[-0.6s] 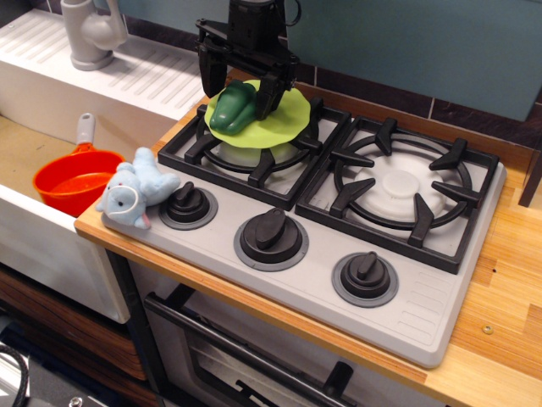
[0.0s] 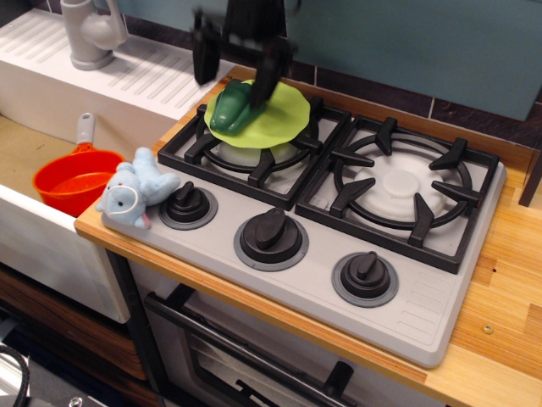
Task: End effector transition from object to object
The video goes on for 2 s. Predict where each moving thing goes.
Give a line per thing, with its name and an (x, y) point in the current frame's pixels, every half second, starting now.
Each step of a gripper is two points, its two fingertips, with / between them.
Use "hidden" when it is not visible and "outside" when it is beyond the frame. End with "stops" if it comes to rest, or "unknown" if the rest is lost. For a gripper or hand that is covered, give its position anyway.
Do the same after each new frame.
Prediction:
black robot gripper: (202, 82)/(257, 104) outside (141, 36)/(201, 60) (117, 98)/(176, 123) (127, 142)/(184, 169)

